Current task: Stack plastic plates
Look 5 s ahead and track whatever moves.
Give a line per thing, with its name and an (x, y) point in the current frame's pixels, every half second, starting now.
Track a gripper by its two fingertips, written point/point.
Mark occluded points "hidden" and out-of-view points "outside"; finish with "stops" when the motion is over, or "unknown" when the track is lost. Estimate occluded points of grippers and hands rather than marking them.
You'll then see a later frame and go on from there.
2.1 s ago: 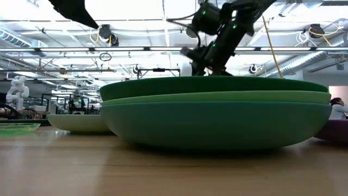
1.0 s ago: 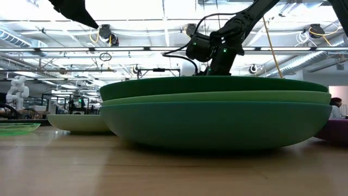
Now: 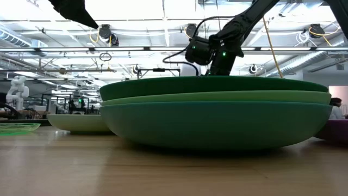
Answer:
pale sage plate: (90, 124) (90, 124) (84, 124) stops
robot's left gripper: (96, 26)/(98, 28) (96, 26)/(98, 28) (97, 25)/(99, 28) (97, 25)/(99, 27) (97, 25)/(99, 27) (97, 25)/(99, 27) (97, 26)/(100, 27) (101, 43)/(103, 42) (102, 72)/(99, 70) (110, 80)/(108, 80) (105, 92)/(103, 93)
robot's right gripper: (198, 118)/(207, 120) (194, 124)/(201, 126) (193, 121)/(194, 121) (190, 94)/(191, 94) (197, 55)/(198, 56) (214, 90)/(214, 90) (208, 93)/(210, 95) (212, 84)/(211, 83) (209, 51)/(206, 53) (213, 51)/(209, 52) (232, 40)/(229, 43)

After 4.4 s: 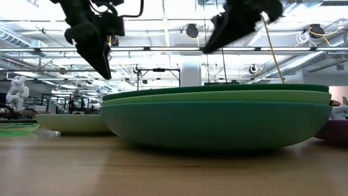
pale sage plate: (82, 124) (82, 124) (82, 124) (82, 124) (82, 124) (82, 124) (84, 119) (87, 110) (88, 106) (90, 106) (91, 121)
robot's left gripper: (110, 79)/(108, 79) (107, 88)/(105, 88) (100, 106)/(99, 107) (102, 106)/(101, 107) (102, 106)/(101, 107) (102, 114)/(100, 116) (100, 125)/(97, 128) (98, 126)/(97, 128) (98, 125)/(96, 128) (97, 125)/(95, 128) (96, 122)/(95, 125)
robot's right gripper: (209, 52)/(205, 52) (229, 42)/(226, 44) (234, 37)/(231, 40) stops

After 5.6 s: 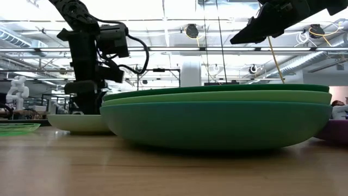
pale sage plate: (90, 124) (90, 124) (90, 124) (91, 124) (91, 123) (113, 99) (139, 65) (151, 55) (151, 54) (151, 54) (148, 51)
robot's left gripper: (100, 118)/(95, 123) (106, 118)/(103, 121) (106, 120)/(104, 123) (100, 120)/(100, 122) (102, 118)/(102, 119) (111, 83)/(111, 83) (127, 56)/(127, 56) (129, 49)/(129, 49) (129, 49)/(129, 49) (129, 49)/(129, 49) (130, 44)/(134, 43)
robot's right gripper: (234, 38)/(231, 41) (234, 38)/(231, 41) (234, 38)/(231, 41) (234, 38)/(231, 41) (234, 37)/(231, 40) (222, 24)/(221, 30) (201, 37)/(204, 45) (189, 37)/(196, 46) (178, 42)/(187, 50) (176, 45)/(180, 49) (176, 46)/(177, 47)

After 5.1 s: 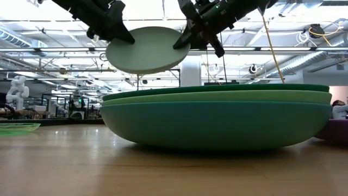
pale sage plate: (148, 50) (200, 51) (233, 64) (219, 88) (211, 91) stops
robot's left gripper: (129, 43)/(134, 42) (126, 29)/(130, 24) (122, 27)/(125, 22) (122, 27)/(125, 22) (122, 28)/(124, 23) (121, 30)/(122, 29) (121, 31)/(121, 30) (113, 44)/(113, 43) (109, 48)/(111, 46) (113, 43)/(114, 41) (116, 39)/(117, 37)
robot's right gripper: (176, 46)/(176, 47) (199, 48)/(199, 49) (230, 72)/(231, 73) (213, 73)/(218, 81) (207, 71)/(216, 81) (234, 87)/(246, 90) (270, 88)/(279, 89) (301, 78)/(301, 81) (340, 87)/(328, 87) (335, 110)/(325, 109) (332, 124)/(325, 122)

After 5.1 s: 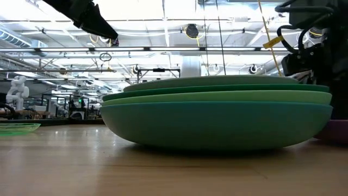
pale sage plate: (211, 91) (211, 91) (204, 91) (197, 91) stops
purple plate: (341, 131) (341, 131) (332, 92) (322, 53) (281, 41) (244, 42) (222, 79) (195, 78) stops
dark green plate: (216, 106) (216, 106) (208, 105) (200, 105) stops
light green plate: (216, 114) (216, 114) (209, 114) (201, 114) stops
teal plate: (216, 125) (216, 125) (208, 125) (200, 125) stops
robot's left gripper: (117, 38)/(118, 36) (117, 39)/(117, 38) (121, 44)/(121, 44) (120, 47)/(122, 45) (117, 45)/(118, 41) (116, 41)/(115, 36) (116, 40)/(117, 34) (111, 41)/(111, 33) (95, 65)/(97, 58) (27, 105)/(30, 107) (18, 110)/(20, 112)
robot's right gripper: (332, 124)/(325, 122) (333, 124)/(330, 123) outside (319, 62)/(319, 62) (279, 34)/(279, 34) (246, 56)/(246, 56) (231, 63)/(232, 67) (220, 57)/(223, 60) (204, 42)/(207, 45) (199, 40)/(202, 42) (199, 43)/(202, 44)

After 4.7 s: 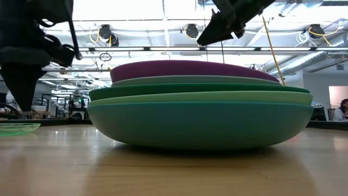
translucent green plate: (10, 129) (10, 126) (10, 123) (14, 124) (19, 128) (23, 130) stops
robot's left gripper: (23, 108)/(25, 111) (7, 116)/(7, 121) (2, 126)/(0, 135) (21, 129)/(19, 135) (37, 114)/(28, 117) outside (7, 112)/outside (7, 130)/outside (7, 131)/outside (4, 133)/outside (7, 128)/outside

